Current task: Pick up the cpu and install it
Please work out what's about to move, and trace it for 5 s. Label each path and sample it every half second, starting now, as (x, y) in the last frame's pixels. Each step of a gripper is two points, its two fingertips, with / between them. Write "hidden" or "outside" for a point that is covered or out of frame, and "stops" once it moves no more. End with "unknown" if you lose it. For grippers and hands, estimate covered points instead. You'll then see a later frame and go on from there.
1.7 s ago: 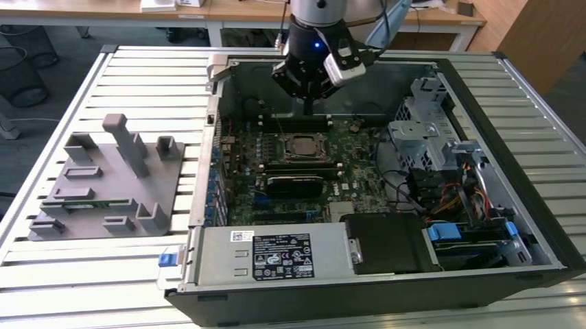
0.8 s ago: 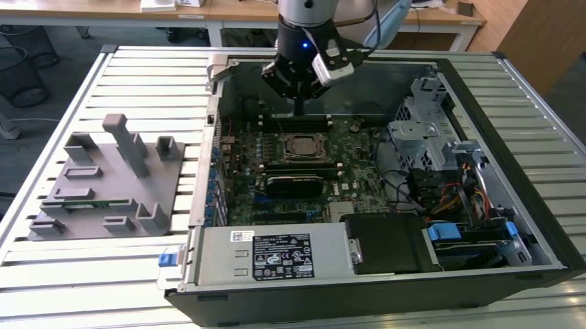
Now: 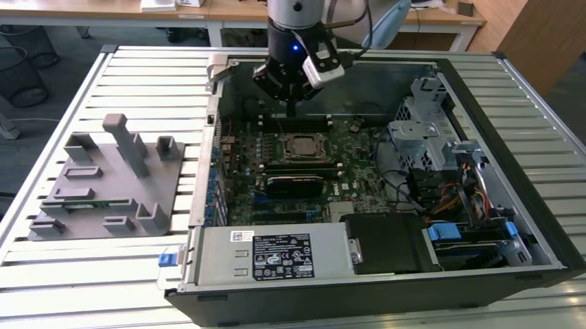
gripper: (289, 120)/(289, 120) (287, 120)/(286, 120) (285, 120)/(285, 120) (282, 120)/(282, 120) (277, 120)/(277, 120) (274, 120)/(273, 120) (271, 121)/(271, 121) stops

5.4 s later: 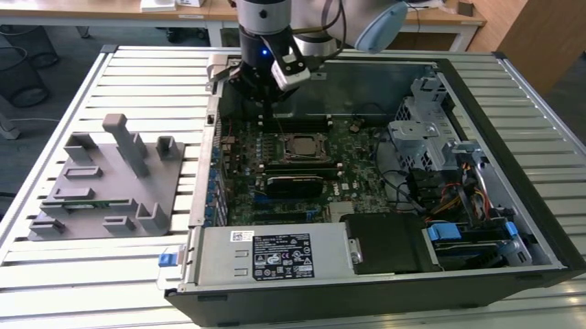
gripper: (267, 120)/(267, 120) (268, 119)/(268, 119) (271, 119)/(271, 119) (272, 119)/(272, 119) (273, 119)/(273, 119) (274, 119)/(274, 119) (276, 119)/(276, 119) (278, 119)/(278, 119) (280, 119)/(280, 119) stops

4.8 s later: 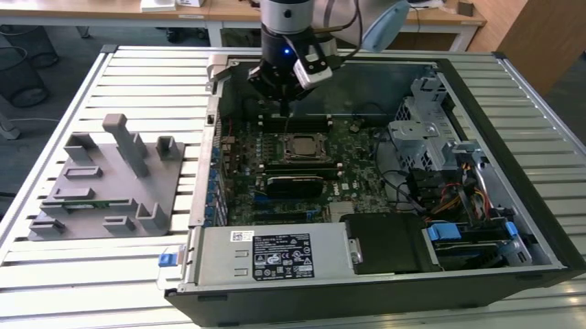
gripper: (283, 119)/(283, 119) (287, 119)/(287, 119) (289, 118)/(289, 118) (289, 118)/(289, 118) (290, 119)/(290, 119) (292, 120)/(292, 120) (293, 120)/(293, 120) stops

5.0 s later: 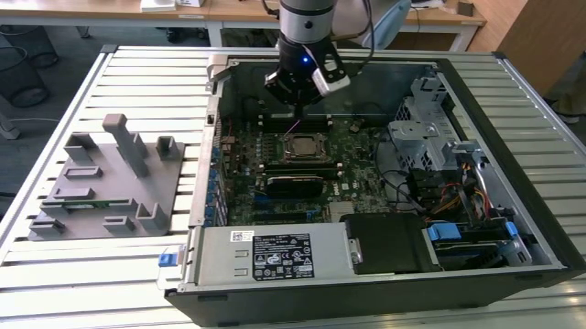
gripper: (297, 121)/(297, 121) (299, 122)/(298, 122) (299, 124)/(299, 124) (301, 126)/(301, 126) (303, 127)/(302, 127) (304, 129)/(304, 129) (305, 130)/(304, 130) (305, 131)/(305, 131) stops

